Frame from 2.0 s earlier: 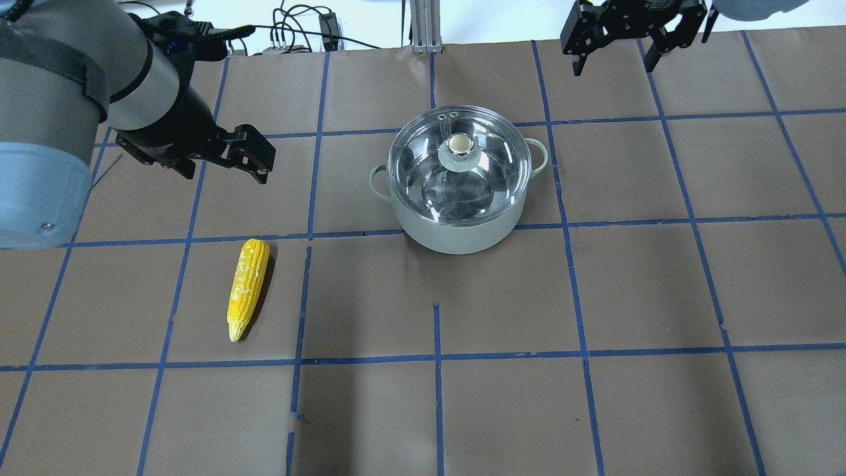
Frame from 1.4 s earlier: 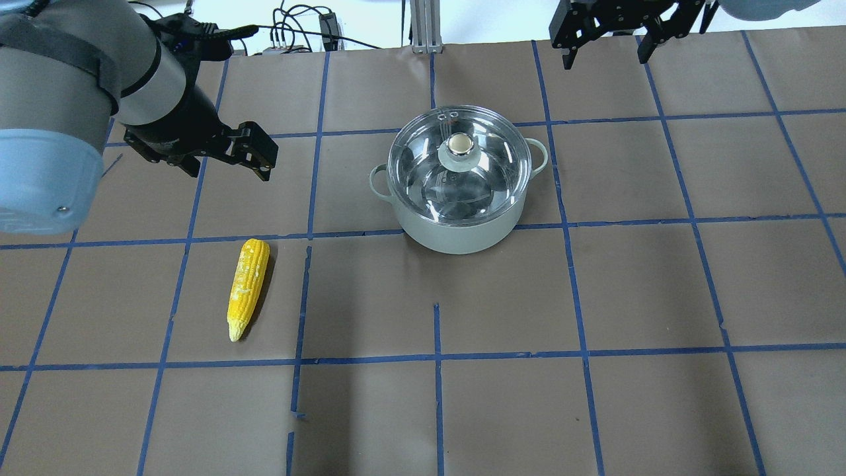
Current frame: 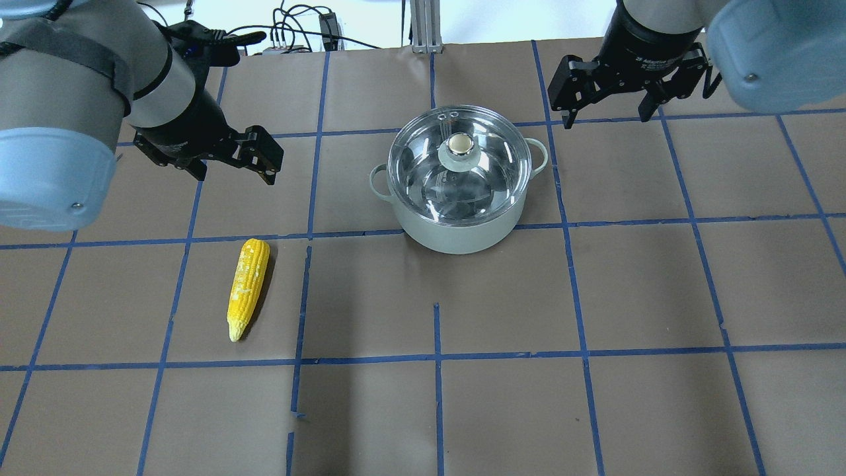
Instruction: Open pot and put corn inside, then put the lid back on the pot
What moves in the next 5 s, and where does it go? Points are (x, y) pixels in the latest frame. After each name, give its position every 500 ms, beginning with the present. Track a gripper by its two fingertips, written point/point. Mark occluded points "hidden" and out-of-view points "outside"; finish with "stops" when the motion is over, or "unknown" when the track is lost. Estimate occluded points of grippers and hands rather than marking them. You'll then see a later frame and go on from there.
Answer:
robot's left gripper: (207, 173)/(270, 176) (205, 166)/(270, 171) (202, 169)/(266, 175) (208, 166)/(270, 171) (203, 168)/(265, 174) (203, 173)/(265, 178) (204, 174)/(266, 179) (204, 176)/(266, 181) (205, 175)/(267, 180) (202, 171)/(264, 176) (180, 171)/(242, 173)
robot's right gripper: (568, 121)/(638, 115) (575, 123)/(647, 117) (573, 141)/(644, 135) (571, 144)/(641, 137) (570, 141)/(639, 135) (565, 132)/(633, 127) (564, 127)/(630, 122) (564, 130)/(630, 124) (541, 129)/(607, 123) (514, 129)/(578, 122) (518, 128)/(582, 121)

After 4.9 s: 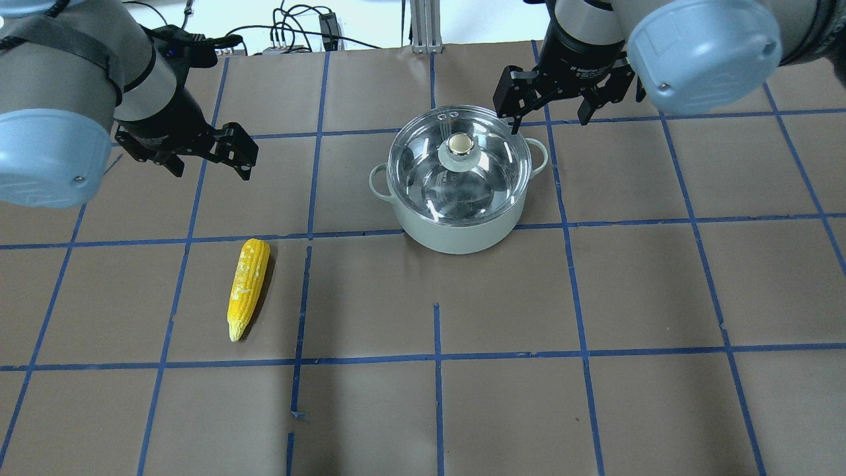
robot's right gripper: (515, 129)/(579, 121) (540, 122)/(604, 117) (520, 125)/(583, 121) (490, 143)/(547, 133) (464, 156)/(520, 143) (440, 149)/(493, 137) (440, 151)/(487, 131) (441, 156)/(485, 136) (441, 159)/(483, 140) (444, 159)/(478, 144) (445, 161)/(478, 146)

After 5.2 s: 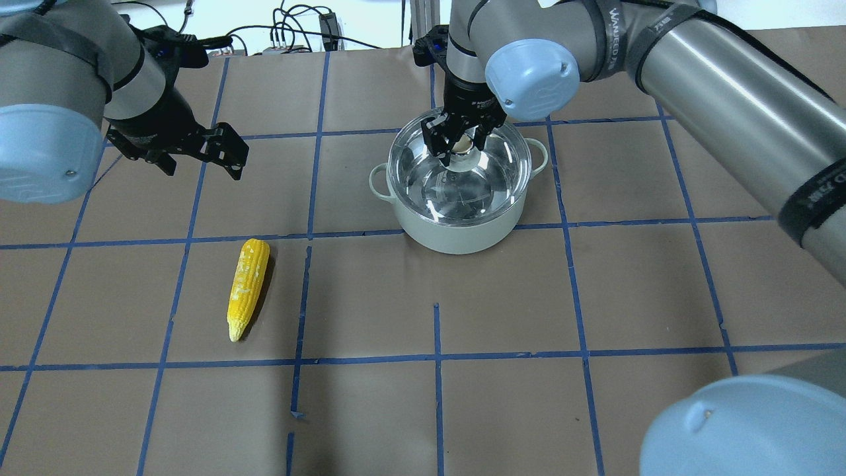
glass pot lid: (459, 165) (458, 166) (459, 164) (462, 158) (469, 148) (484, 138) (518, 125) (567, 113) (605, 109) (627, 109) (632, 113)
robot's left gripper: (175, 169)/(236, 173) (175, 169)/(236, 173) (176, 169)/(236, 173) (175, 169)/(236, 173) (176, 169)/(236, 173) (176, 170)/(236, 174) (175, 179)/(233, 185) (168, 211)/(219, 221) (186, 228)/(230, 244) (202, 233)/(244, 249) (206, 237)/(246, 253)
robot's right gripper: (445, 162)/(477, 147) (447, 160)/(473, 148) (448, 157)/(473, 147) (451, 143)/(476, 132) (454, 132)/(480, 121) (484, 120)/(511, 110) (515, 106)/(543, 97) (556, 93)/(586, 86) (598, 90)/(628, 85) (617, 89)/(648, 84) (618, 92)/(649, 87)

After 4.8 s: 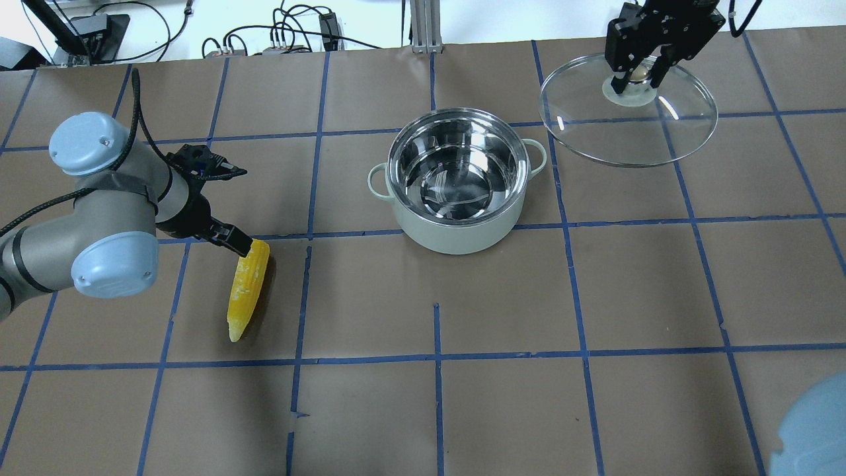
glass pot lid: (629, 110) (635, 116) (637, 122) (631, 124) (628, 119) (625, 113) (618, 130) (612, 147) stops
yellow corn cob: (247, 288) (247, 288) (247, 288) (247, 288) (247, 288) (247, 288) (246, 288) (244, 288) (238, 283) (222, 266) (211, 228)
robot's left gripper: (203, 235)/(244, 251) (209, 241)/(250, 257) (215, 250)/(256, 261) (217, 259)/(259, 267) (219, 267)/(262, 275) (219, 272)/(261, 279) (222, 277)/(264, 283) (230, 278)/(260, 279) (235, 274)/(247, 274) (209, 255)/(221, 255) (198, 191)/(213, 191)
robot's right gripper: (618, 90)/(649, 85) (623, 96)/(654, 92) (629, 104)/(658, 100) (624, 106)/(652, 103) (623, 93)/(651, 89) (616, 103)/(643, 99) (609, 119)/(635, 115) (606, 134)/(631, 130) (605, 142)/(629, 138) (601, 146)/(625, 142) (605, 138)/(628, 135)

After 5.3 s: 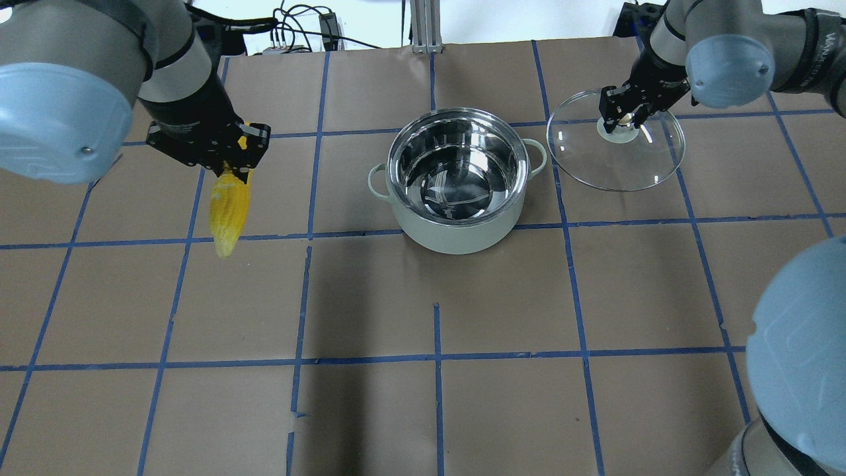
glass pot lid: (616, 140) (619, 125) (620, 105) (617, 91) (621, 87) (615, 102) (602, 114) (579, 122) (555, 130) (522, 141) (493, 151)
yellow corn cob: (231, 197) (322, 192) (385, 174) (412, 150) (425, 148) (445, 164) (458, 173) stops
robot's left gripper: (226, 177)/(241, 177) (331, 172)/(345, 173) (382, 155)/(394, 155) (407, 124)/(419, 124) (420, 127)/(432, 127) (420, 138)/(467, 136) (386, 131)/(440, 132) (320, 119)/(372, 119) (226, 111)/(284, 108) (195, 124)/(258, 119) (188, 157)/(253, 153)
robot's right gripper: (608, 129)/(633, 125) (611, 111)/(638, 108) (609, 88)/(638, 85) (609, 73)/(639, 71) (612, 65)/(644, 63) (606, 70)/(638, 68) (601, 97)/(634, 95) (594, 107)/(628, 105) (548, 112)/(581, 110) (507, 126)/(538, 124) (476, 137)/(506, 135)

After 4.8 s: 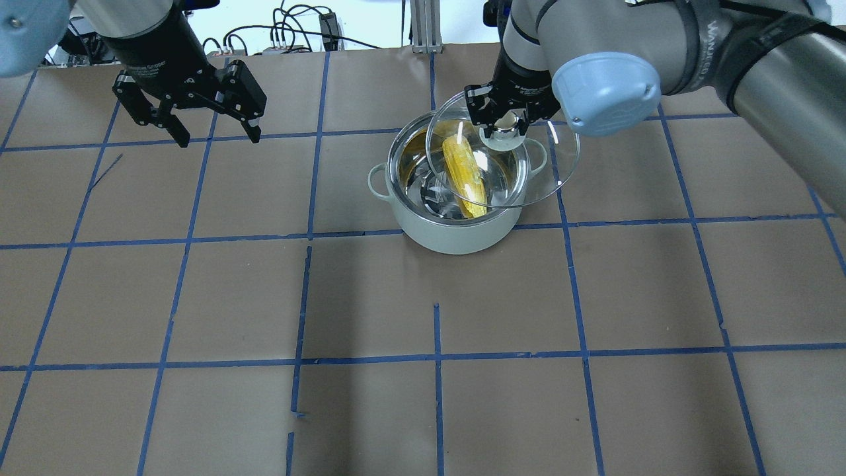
glass pot lid: (504, 147) (481, 155) (469, 160) (462, 164) (457, 165) stops
robot's left gripper: (189, 142)/(255, 138) (183, 171)/(249, 169) (184, 173)/(249, 170) (186, 171)/(250, 168) (193, 179)/(256, 175) (193, 176)/(256, 172) (193, 173)/(255, 168) stops
robot's right gripper: (490, 132)/(520, 130) (464, 141)/(493, 140) (456, 146)/(485, 144) (450, 148)/(479, 146) (445, 150)/(474, 148) stops

